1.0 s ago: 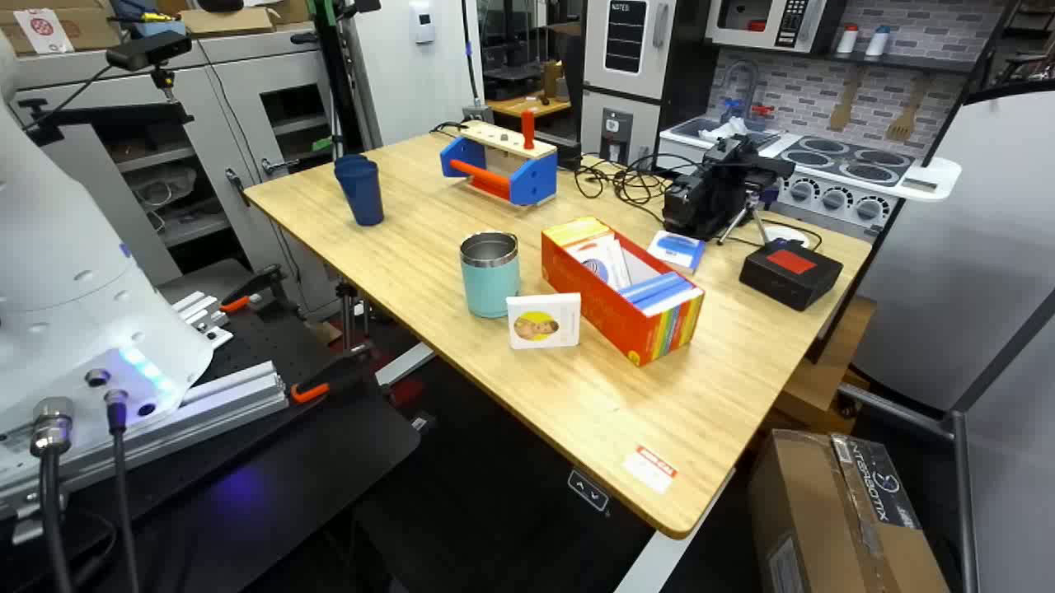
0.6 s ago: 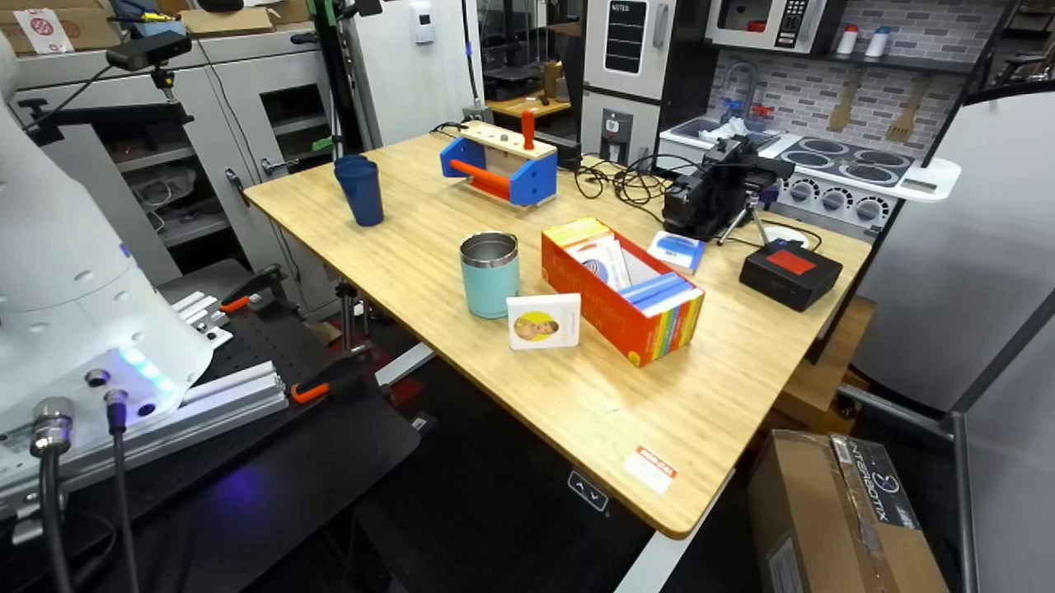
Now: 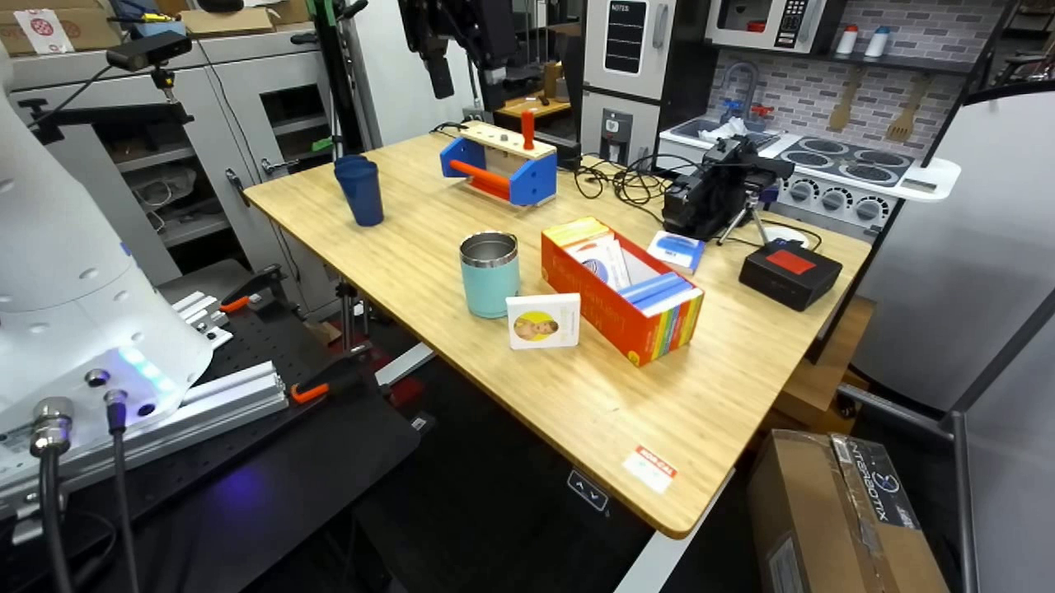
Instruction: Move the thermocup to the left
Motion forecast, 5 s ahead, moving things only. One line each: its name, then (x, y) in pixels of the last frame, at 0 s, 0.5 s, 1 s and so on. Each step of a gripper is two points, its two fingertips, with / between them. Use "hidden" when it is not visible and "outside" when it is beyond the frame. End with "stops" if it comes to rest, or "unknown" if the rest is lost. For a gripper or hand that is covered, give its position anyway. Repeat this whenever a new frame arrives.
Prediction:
teal thermo mug: (490, 275) (490, 275) (490, 275) (490, 276) (491, 276) (489, 272) (481, 247) (500, 196) (501, 164) stops
gripper: (497, 106)/(449, 97) (518, 169)/(467, 146) (543, 223)/(494, 201) (534, 259)/(488, 236) (518, 277)/(489, 260) (510, 269)/(506, 266) (509, 240)/(506, 239) (540, 181)/(536, 181) (528, 131)/(524, 132) (521, 124)/(517, 124) (532, 128)/(528, 128)

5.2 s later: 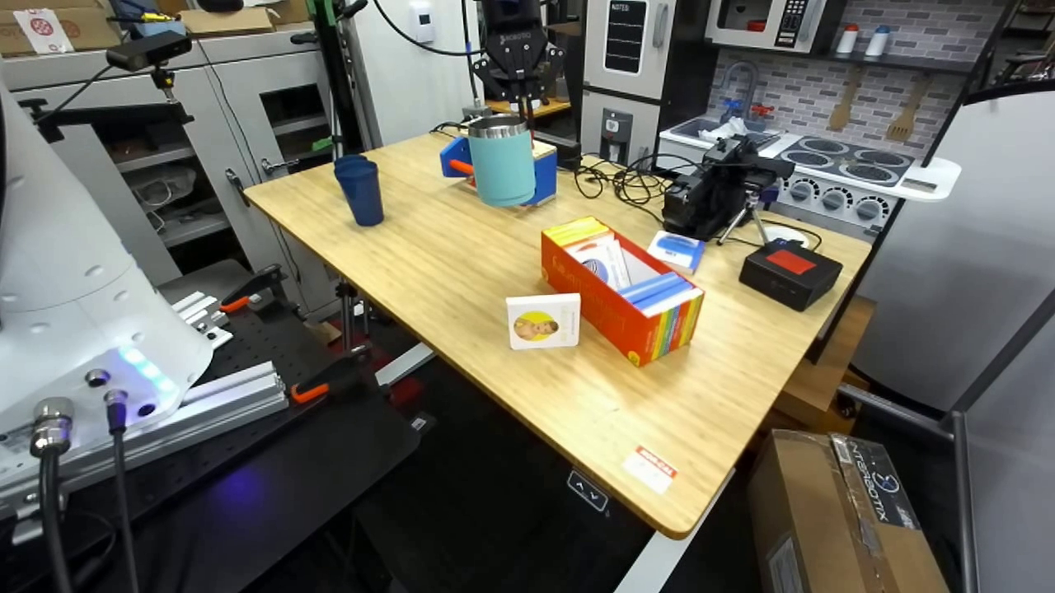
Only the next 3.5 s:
teal thermo mug: (501, 160) (498, 157) (494, 154) (491, 153) (485, 177) (477, 197) (478, 214) (478, 214)
gripper: (533, 128)/(529, 128) (531, 130)/(527, 131) (537, 122)/(534, 123) (514, 125)/(511, 126) (508, 148)/(505, 149) (498, 170)/(496, 171) (501, 186)/(494, 189) (515, 172)/(489, 185)

